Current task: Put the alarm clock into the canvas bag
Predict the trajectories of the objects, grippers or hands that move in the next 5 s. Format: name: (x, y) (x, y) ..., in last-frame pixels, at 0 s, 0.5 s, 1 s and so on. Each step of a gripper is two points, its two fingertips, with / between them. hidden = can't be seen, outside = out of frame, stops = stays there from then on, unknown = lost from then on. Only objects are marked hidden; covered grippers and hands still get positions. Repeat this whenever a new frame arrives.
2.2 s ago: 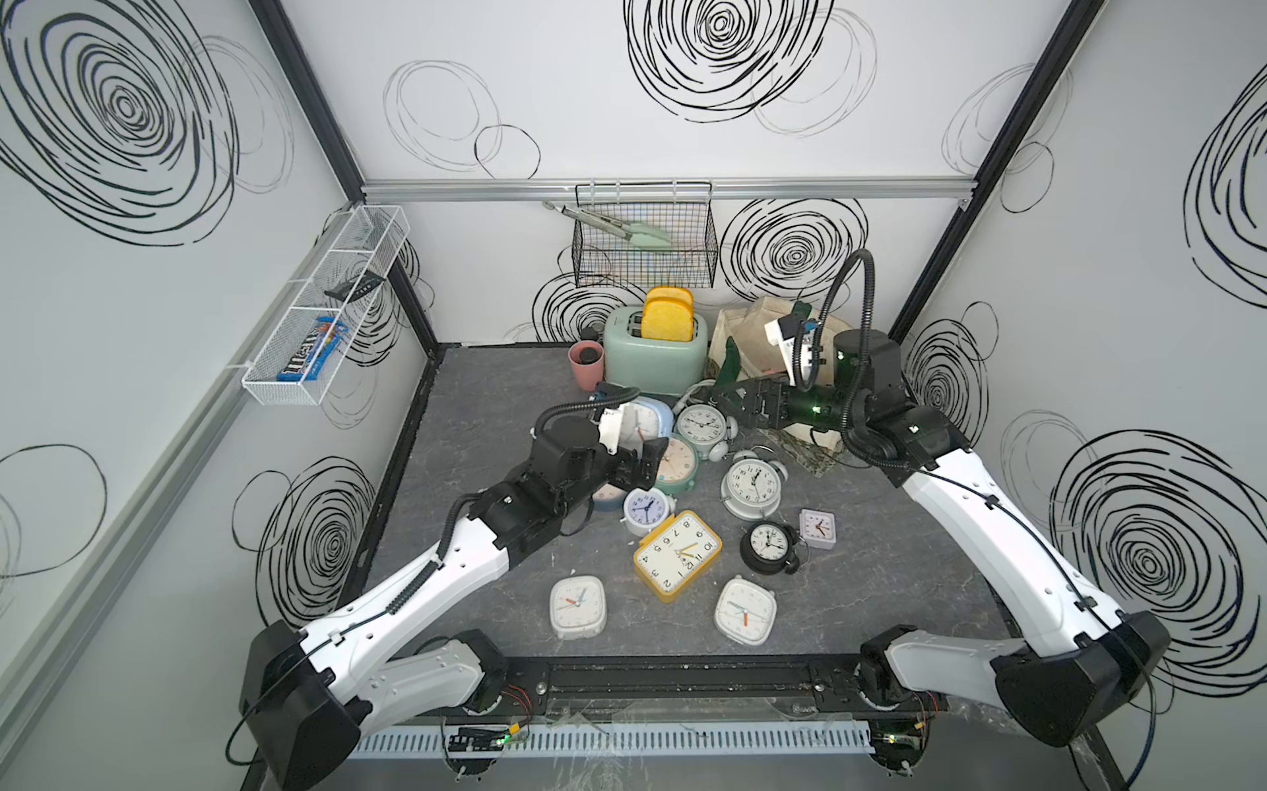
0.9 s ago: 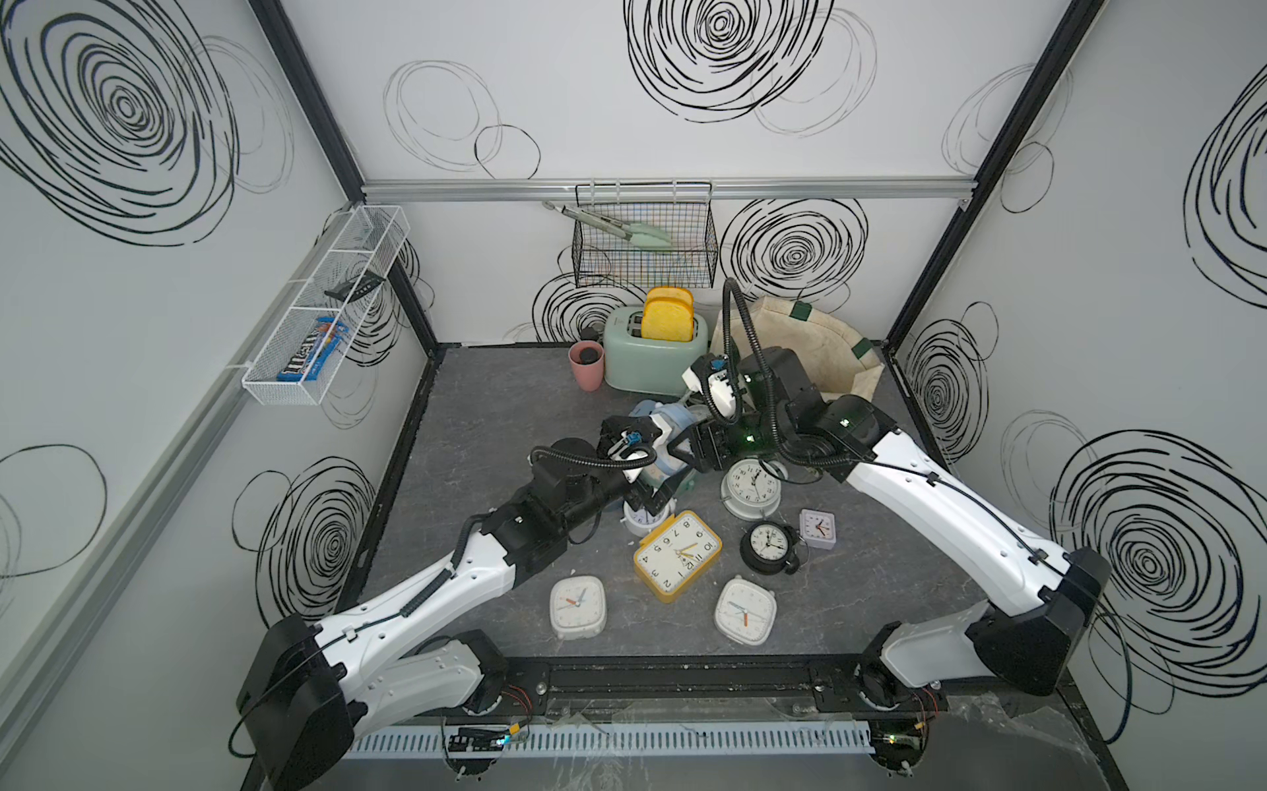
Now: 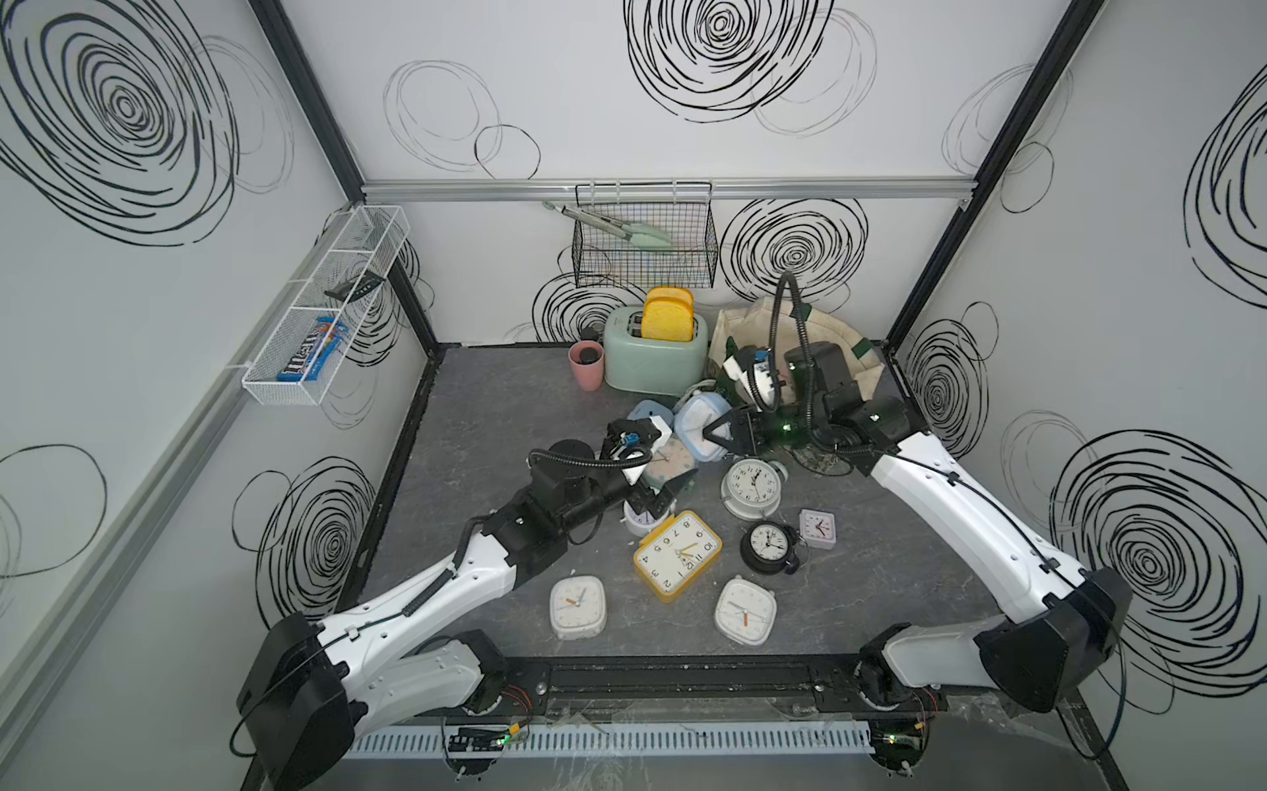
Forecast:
light blue square alarm clock: (703, 423) (768, 364) (810, 352) (782, 357) hidden hidden hidden hidden hidden hidden hidden
left gripper: (647, 425)/(693, 477) (643, 413)/(691, 459) (622, 433)/(673, 479) (623, 440)/(675, 488) (619, 454)/(664, 498) (614, 469)/(650, 507) (609, 485)/(636, 516) (577, 561)/(618, 573) (555, 604)/(611, 604) (550, 610)/(612, 606) (549, 613)/(613, 607)
right gripper: (703, 429)/(713, 441) (762, 368)/(772, 384) (800, 350)/(808, 364) (770, 362)/(780, 375) (768, 360)/(776, 377) (772, 356)/(779, 375) (777, 351)/(781, 374) (761, 386)/(770, 409) (756, 412)/(768, 435) (752, 424)/(763, 448) (725, 464)/(739, 487)

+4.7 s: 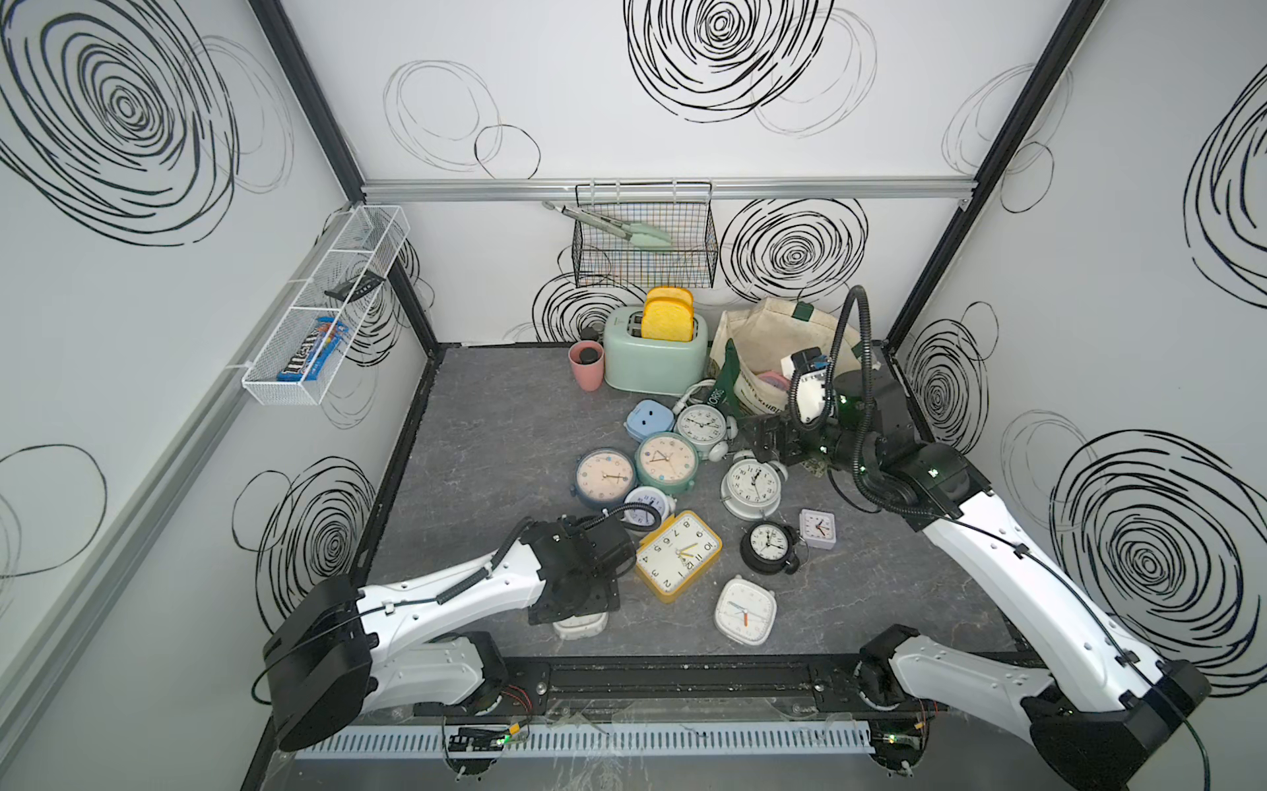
white square alarm clock: (578, 607) (578, 607) (578, 607) (578, 607) (578, 607) hidden (669, 468) (668, 467) (667, 465) (677, 459) (752, 374)
left gripper: (550, 611)/(612, 607) (549, 614)/(613, 607) (548, 615)/(611, 608) (549, 615)/(609, 609) (582, 576)/(636, 582) (638, 491)/(684, 523) (643, 456)/(685, 499) (642, 454)/(685, 497) (641, 453)/(685, 496) (639, 453)/(689, 494) (630, 443)/(681, 486)
right gripper: (748, 429)/(758, 453) (709, 487)/(727, 511) (698, 500)/(718, 523) (698, 497)/(717, 521) (709, 477)/(731, 503) (716, 448)/(741, 473) (690, 453)/(716, 474) (671, 462)/(694, 482) (665, 467)/(685, 483) (679, 461)/(695, 473) (748, 376)/(762, 395)

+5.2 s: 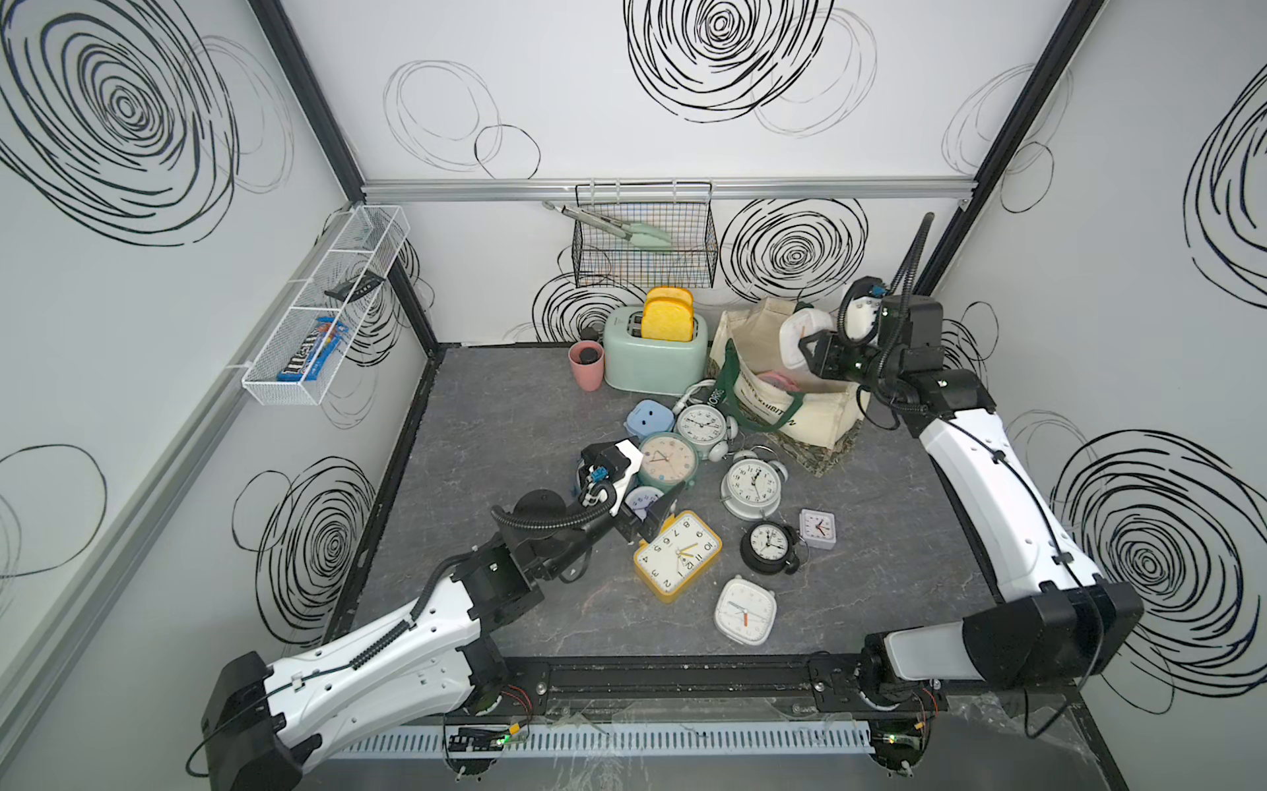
left gripper: (630, 443)/(681, 486) (626, 443)/(679, 486) (623, 443)/(677, 486) (617, 441)/(674, 483) (610, 433)/(662, 473) (601, 427)/(641, 463) (584, 448)/(596, 474) (585, 450)/(599, 473) (602, 464)/(618, 488) (619, 474)/(631, 505) (607, 460)/(620, 508)
right gripper: (800, 342)/(812, 362) (805, 360)/(817, 378) (810, 375)/(821, 391) (810, 368)/(820, 387) (794, 364)/(801, 387) (771, 371)/(775, 397) (738, 432)/(746, 457) (719, 461)/(738, 487) (715, 464)/(735, 489) (711, 467)/(731, 490) (700, 476)/(721, 500)

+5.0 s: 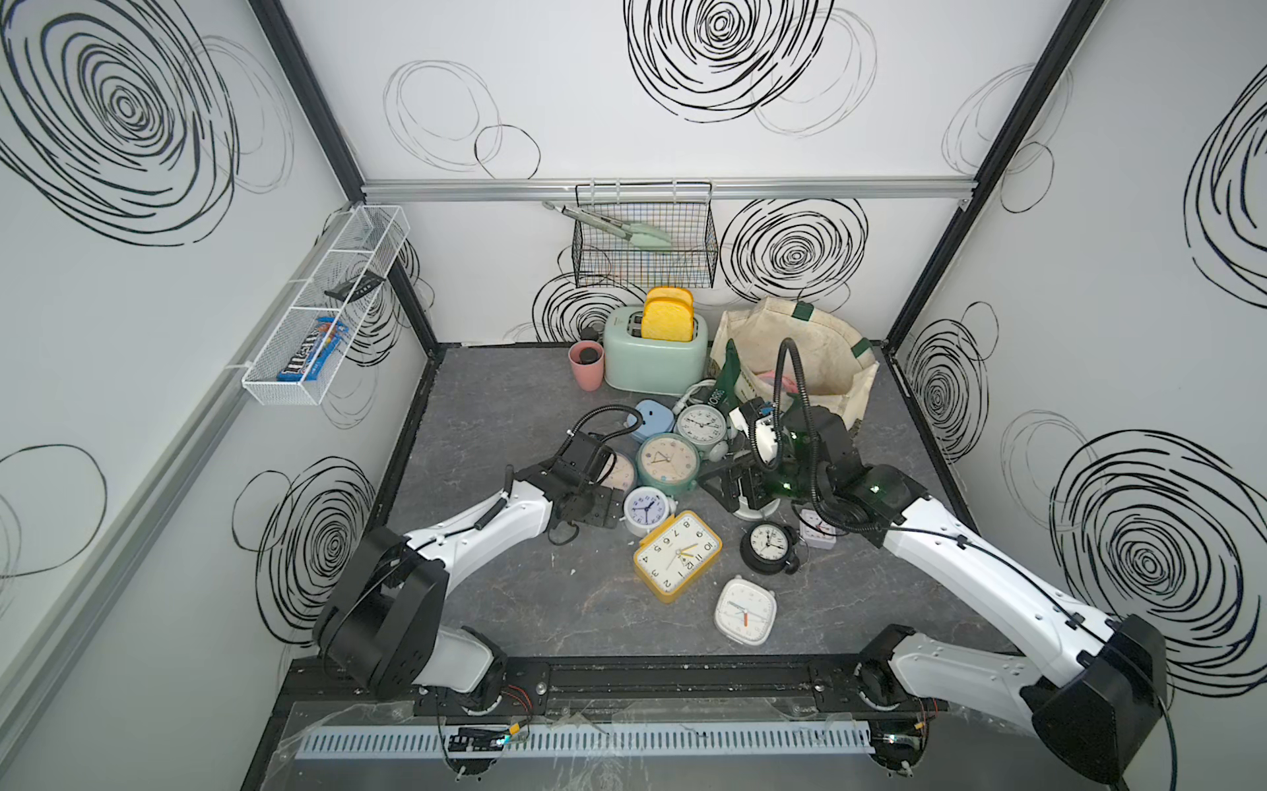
round blue clock with peach face: (608, 475) (608, 475) (608, 473) (608, 472) (606, 469) (602, 466) (606, 444) (637, 416) (669, 419) stops
left gripper: (606, 459)/(620, 508) (604, 455)/(622, 504) (602, 453)/(624, 501) (602, 452)/(624, 500) (600, 449)/(621, 497) (596, 445)/(615, 494) (596, 428)/(620, 477) (616, 407)/(653, 457) (639, 409)/(683, 463) stops
right gripper: (699, 477)/(721, 500) (699, 477)/(721, 500) (699, 477)/(721, 500) (699, 477)/(721, 500) (698, 476)/(720, 500) (697, 475)/(719, 499) (704, 461)/(727, 485) (708, 431)/(728, 455) (693, 417)/(709, 440) (684, 417)/(699, 436) (682, 410)/(696, 425)

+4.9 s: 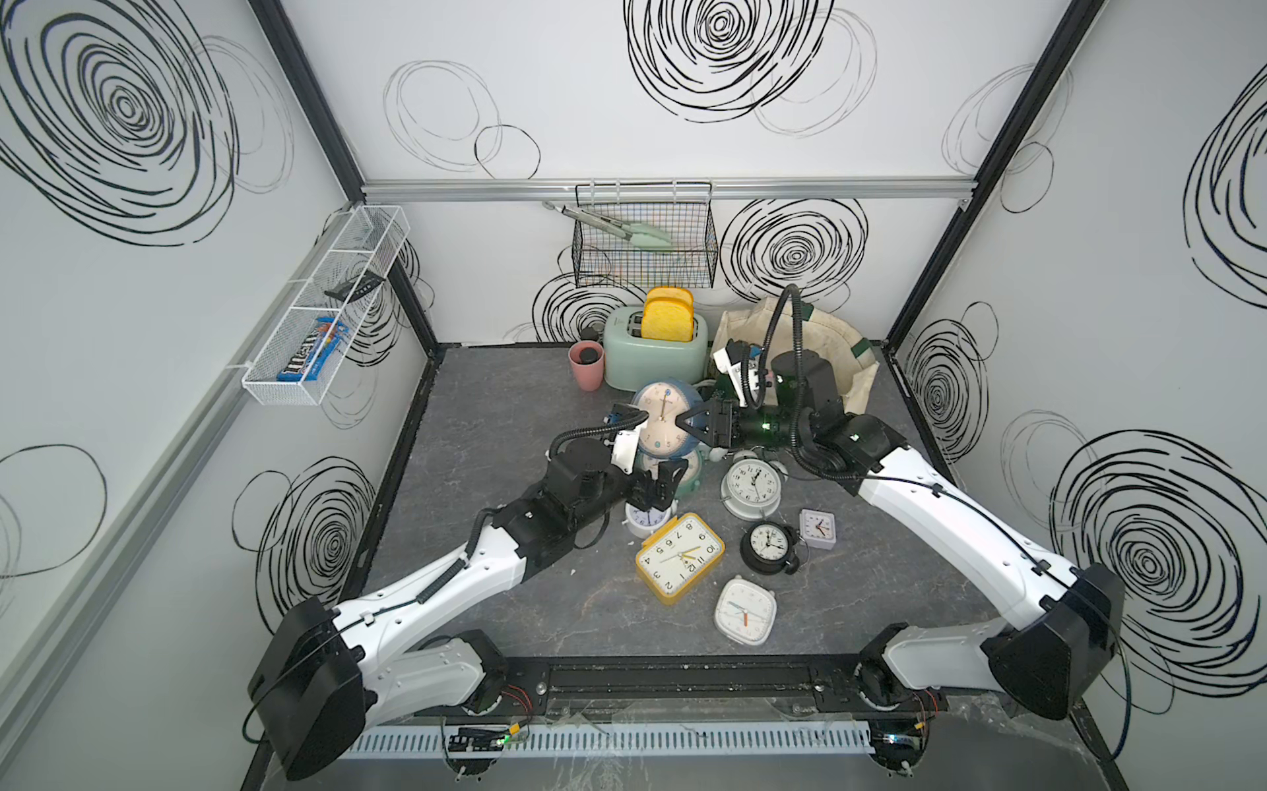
round blue clock with peach face: (669, 419) (725, 370) (817, 327) (804, 351) (786, 363) (774, 367) (774, 373) (776, 379) (780, 385) stops
left gripper: (639, 409)/(685, 463) (620, 406)/(676, 457) (626, 420)/(683, 471) (660, 453)/(698, 491) (665, 455)/(701, 492) (665, 455)/(701, 492) (659, 455)/(698, 484) (690, 435)/(719, 458) (731, 410)/(746, 426) (763, 387)/(767, 399) (757, 377)/(760, 389)
right gripper: (677, 417)/(691, 433) (730, 371)/(743, 388) (817, 326)/(829, 345) (802, 345)/(812, 360) (778, 357)/(790, 371) (766, 361)/(778, 377) (766, 370)/(778, 386) (793, 361)/(802, 376) (826, 348)/(833, 362) (853, 336)/(857, 348) (852, 327)/(856, 339)

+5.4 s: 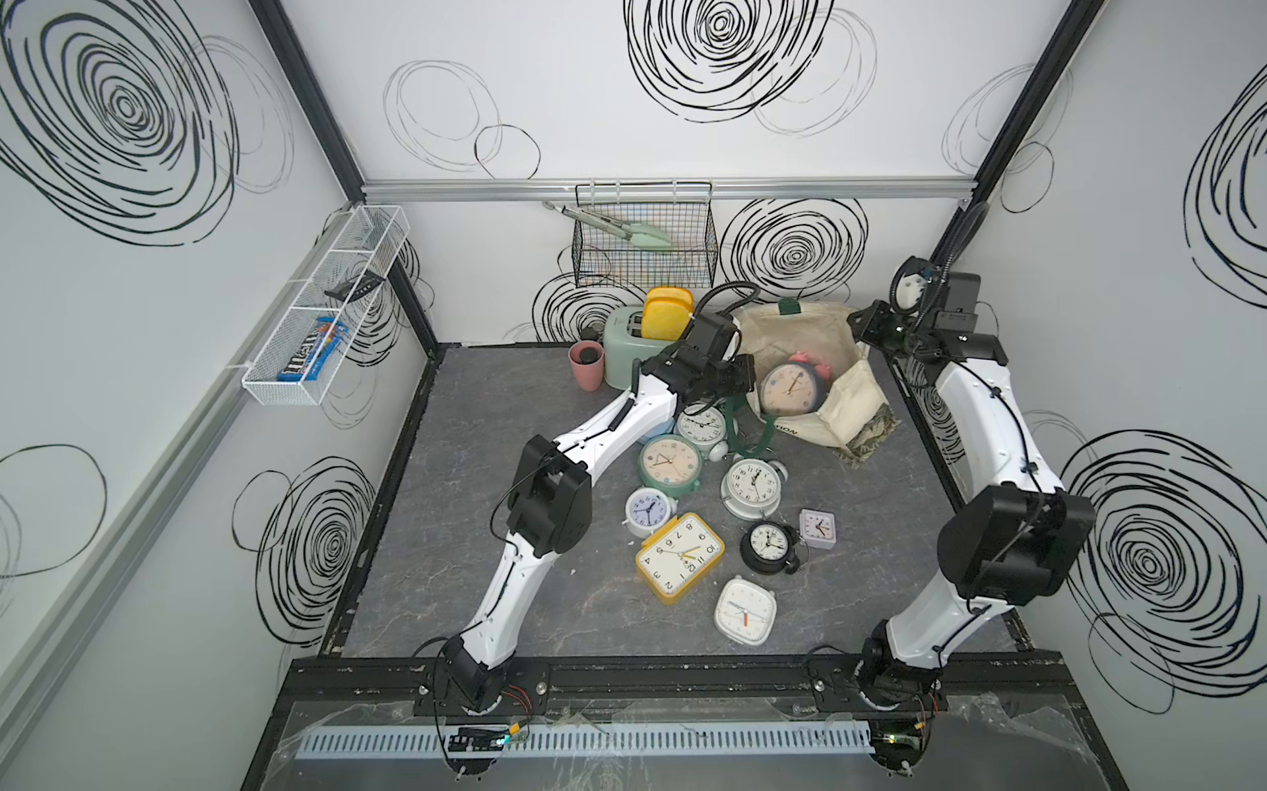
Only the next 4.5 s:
round blue clock with peach face: (792, 390) (797, 386) (737, 418) (624, 453) (570, 451) (571, 458) (572, 463) (574, 464) hidden hidden
cream canvas bag with green handles: (810, 378) (813, 371) (753, 405) (625, 453) (567, 453) (571, 453) stops
left gripper: (752, 368)/(754, 380) (753, 361)/(755, 373) (690, 387)/(692, 399) (563, 403)/(565, 414) (515, 392)/(519, 404) (518, 392)/(526, 412) (535, 394)/(542, 422) (590, 403)/(585, 439) (642, 467)/(649, 496) (673, 504)/(683, 522)
right gripper: (851, 318)/(855, 330) (863, 316)/(867, 329) (804, 361)/(810, 373) (666, 430)/(672, 440) (597, 449)/(603, 460) (586, 456)/(596, 476) (613, 454)/(623, 481) (743, 426)/(745, 454) (799, 465)/(796, 491) (802, 496)/(800, 522)

